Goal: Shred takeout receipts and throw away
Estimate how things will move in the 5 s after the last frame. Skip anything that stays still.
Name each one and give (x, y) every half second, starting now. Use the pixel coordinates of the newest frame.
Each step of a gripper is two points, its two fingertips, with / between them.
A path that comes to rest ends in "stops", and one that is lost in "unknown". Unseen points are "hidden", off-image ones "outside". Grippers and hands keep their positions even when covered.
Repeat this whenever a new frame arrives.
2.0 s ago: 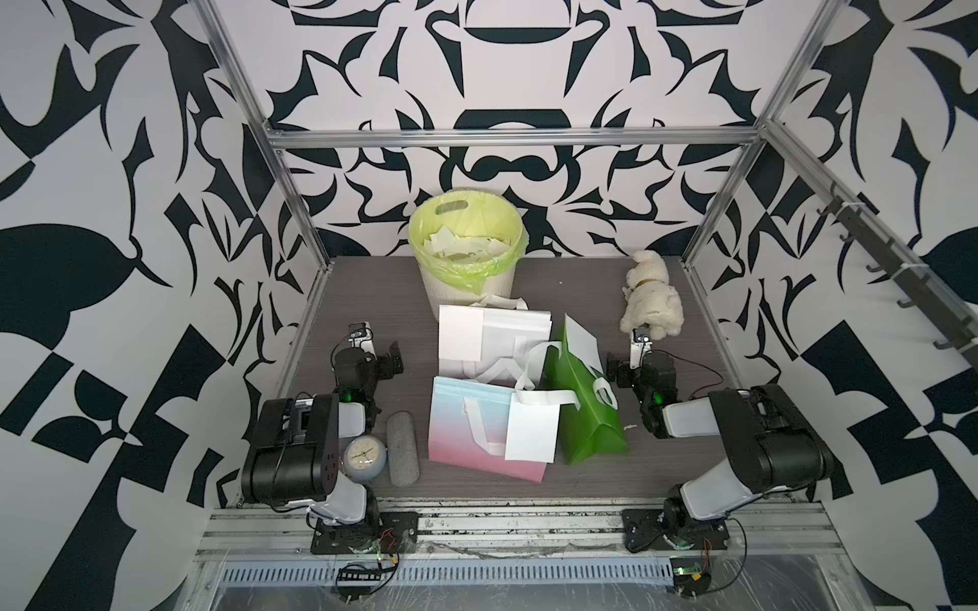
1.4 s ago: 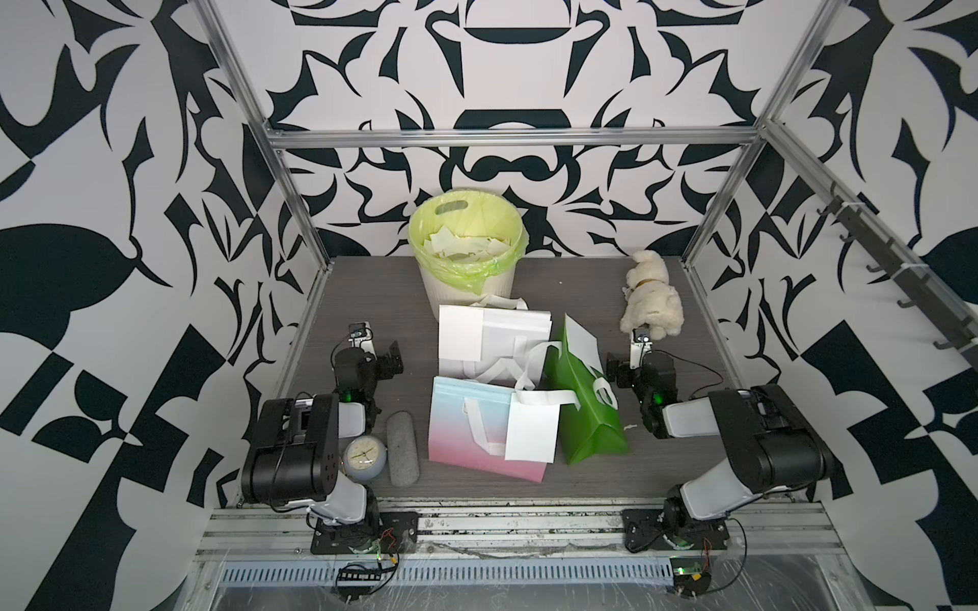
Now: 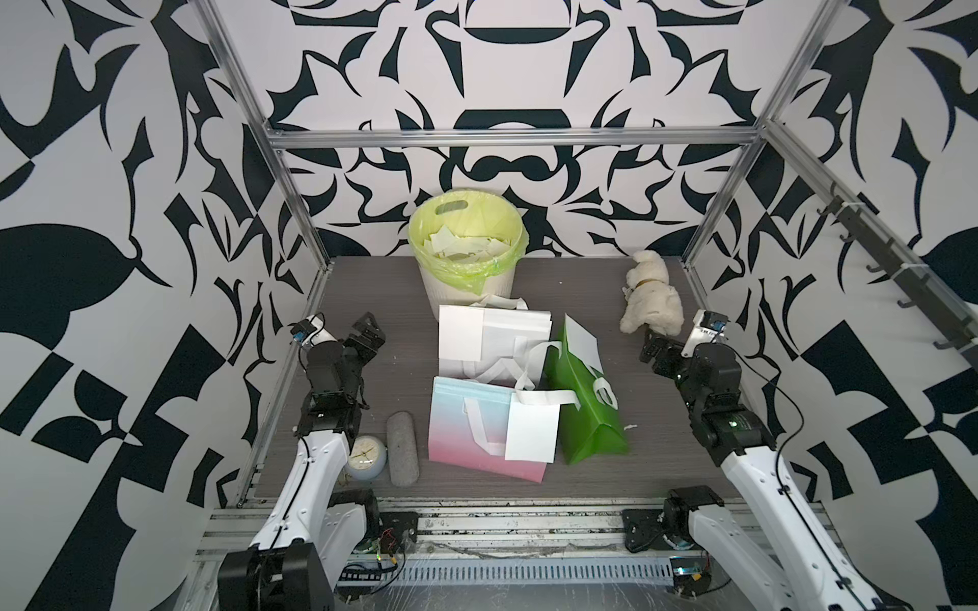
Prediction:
white paper receipt: (584, 345) (584, 345) (584, 345) hidden hidden hidden hidden (604, 350) (610, 347) (607, 336) (608, 336)
robot's left gripper: (345, 337)/(370, 313) (415, 317)/(440, 300) (556, 330)/(588, 333) (562, 339)/(584, 339) (571, 358)/(589, 358) (556, 352)/(579, 350) (561, 359)/(584, 359) (572, 360)/(583, 359) (587, 352)/(590, 352) stops
robot's right gripper: (650, 330)/(690, 344) (643, 355)/(676, 370) (638, 357)/(665, 375) (641, 361)/(664, 383) (641, 365)/(661, 388) (638, 369)/(658, 392) (636, 365)/(653, 387) (626, 362)/(642, 385) (621, 356)/(635, 376) (618, 354)/(624, 371) (615, 346)/(618, 361)

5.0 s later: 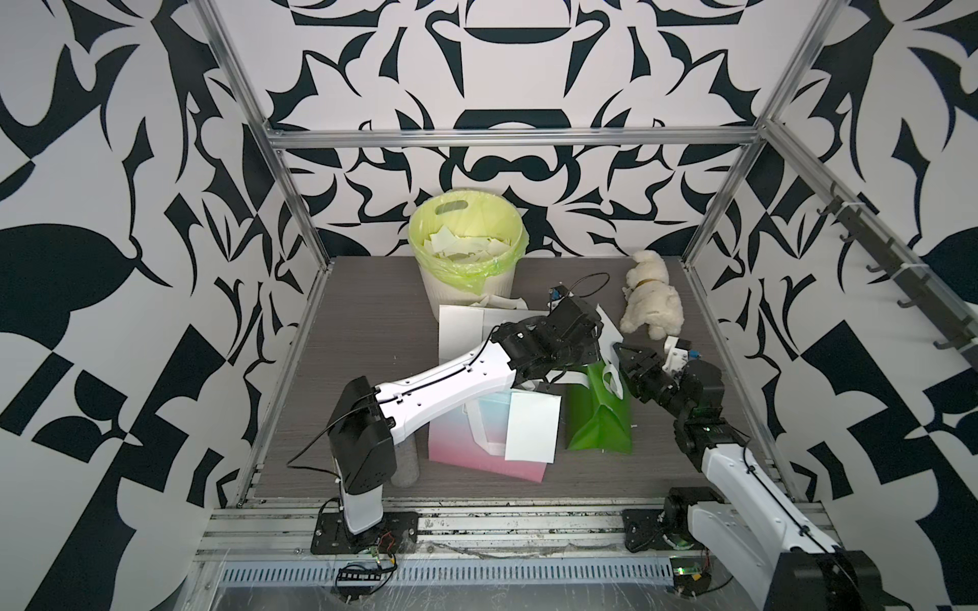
white paper receipt: (608, 336) (613, 331) (616, 323) (617, 318) (617, 318) (621, 322) (625, 316) (625, 299) (631, 284) (654, 293) (640, 307)
robot's left gripper: (591, 345)/(591, 345) (590, 346)/(590, 346) (590, 346)/(590, 346) (590, 346)/(590, 346) (590, 346)/(590, 346) (590, 346)/(590, 346) (588, 346)/(588, 346) (586, 347)/(586, 347) (583, 346)/(583, 346) (572, 333)/(601, 332) (553, 324)/(580, 348)
robot's right gripper: (615, 346)/(618, 361) (621, 340)/(621, 354) (630, 323)/(629, 336) (635, 309)/(632, 326) (635, 301)/(633, 320) (630, 313)/(628, 325) (638, 303)/(638, 303) (635, 287)/(635, 287) (642, 271)/(642, 272) (662, 278)/(662, 278) (661, 289)/(661, 288)

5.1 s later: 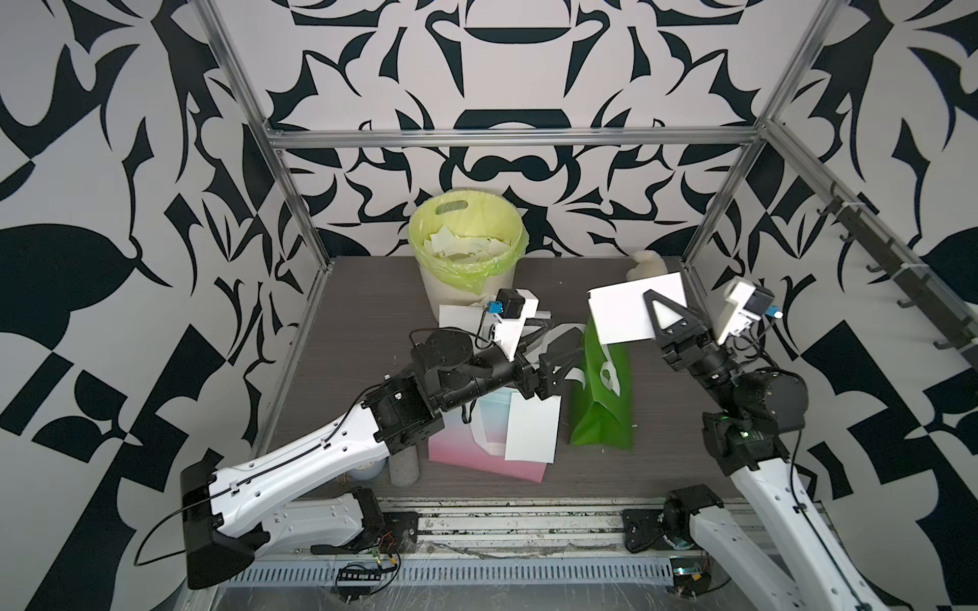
white paper receipt: (637, 309) (565, 316) (559, 303) (559, 307) (553, 310) (529, 317) (534, 345) (535, 358) stops
robot's left gripper: (554, 322)/(582, 350) (500, 278)/(522, 308) (521, 295)/(536, 318) (526, 284)/(538, 302) (538, 298)/(538, 298) (517, 306)/(517, 306) (532, 342)/(532, 342) (527, 352)/(527, 352) (526, 354)/(526, 354) (526, 349)/(528, 359) (530, 341)/(534, 363)
robot's right gripper: (646, 291)/(646, 291) (559, 297)/(559, 297) (566, 291)/(566, 291) (569, 292)/(569, 292) (565, 297)/(565, 296) (574, 342)/(594, 314) (564, 361)/(579, 326) (545, 352)/(551, 333) (541, 350)/(544, 338) (541, 347)/(541, 347) (544, 353)/(544, 352)

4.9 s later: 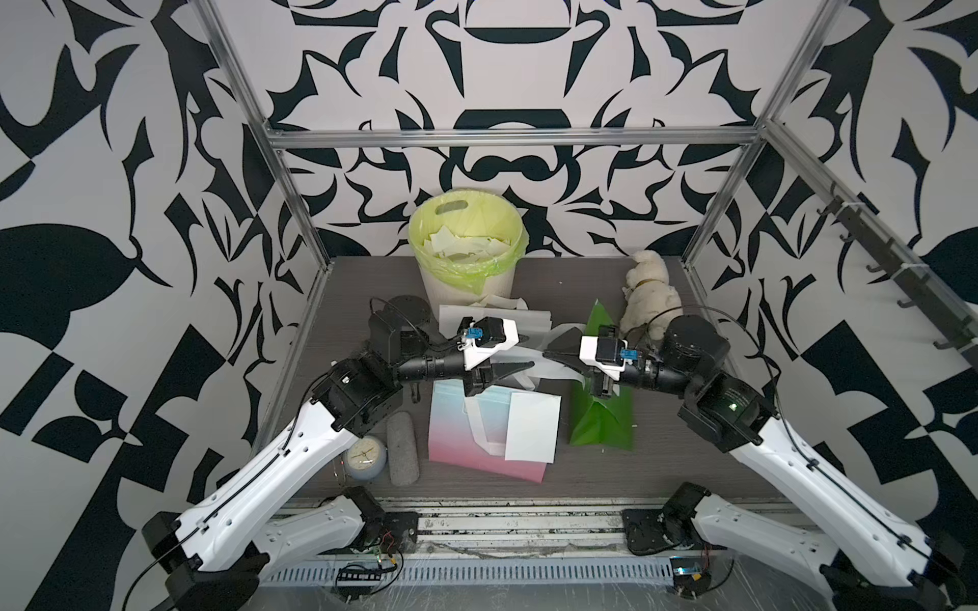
robot's left gripper: (529, 340)/(534, 363) (537, 350)/(538, 356) (538, 347)/(539, 355) (538, 347)/(540, 361) (534, 348)/(538, 374) (534, 347)/(537, 374) (534, 347)/(537, 368) (536, 355)/(537, 365) stops

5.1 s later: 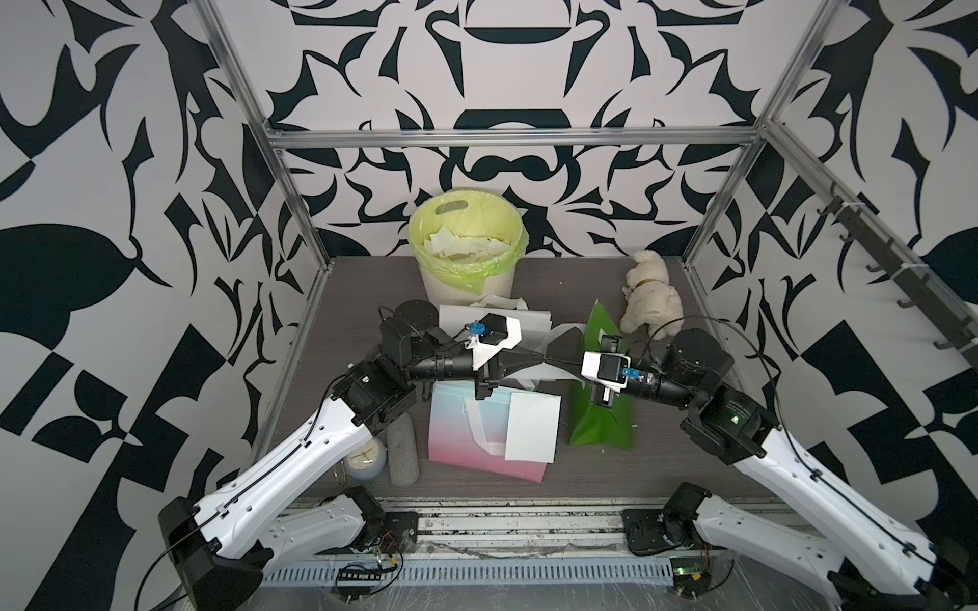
white paper receipt: (541, 362) (542, 356) (504, 306) (513, 311) (523, 315) (529, 315) (533, 315) (533, 315) (536, 327) (535, 339) (539, 350)
robot's left gripper: (543, 358)/(543, 358) (550, 345)/(550, 345) (515, 279)/(515, 279) (496, 252)/(496, 252) (519, 273)/(519, 273) (533, 281)/(533, 282) (539, 286)/(539, 286) (541, 289)/(541, 289) (549, 306)/(549, 306) (556, 329)/(556, 329) (551, 336)/(551, 336)
robot's right gripper: (546, 359)/(546, 358) (553, 354)/(553, 353) (547, 378)/(547, 378) (553, 352)/(554, 352) (553, 298)/(553, 298) (555, 294)/(555, 293) (557, 293)/(557, 293) (557, 292)/(557, 292) (544, 327)/(556, 316) (532, 353)/(544, 332) (542, 367)/(555, 334)

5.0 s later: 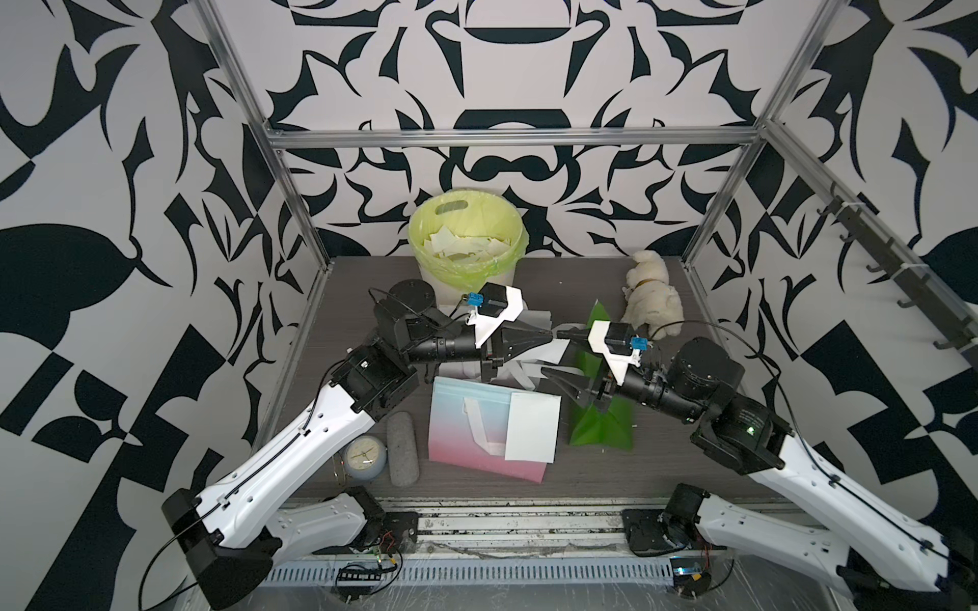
white paper receipt: (539, 350) (539, 352) (538, 348) (537, 337) (532, 336) (541, 341) (518, 289) (517, 261) (507, 253) (489, 248) (474, 244)
robot's left gripper: (551, 336)/(551, 336) (555, 340)/(555, 340) (556, 339)/(556, 339) (556, 308)/(556, 308) (547, 272)/(547, 272) (515, 241)/(515, 241) (468, 188)/(468, 188) (453, 191)/(476, 190) (433, 196)/(458, 191) (421, 273)/(444, 268) (427, 302)/(450, 298)
robot's right gripper: (542, 367)/(555, 334) (538, 356)/(541, 345) (538, 346)/(538, 345) (542, 327)/(542, 326) (544, 351)/(544, 350) (551, 332)/(551, 332) (516, 284)/(517, 284) (531, 254)/(531, 254) (514, 233)/(515, 233) (490, 226)/(491, 226) (477, 226)/(495, 220)

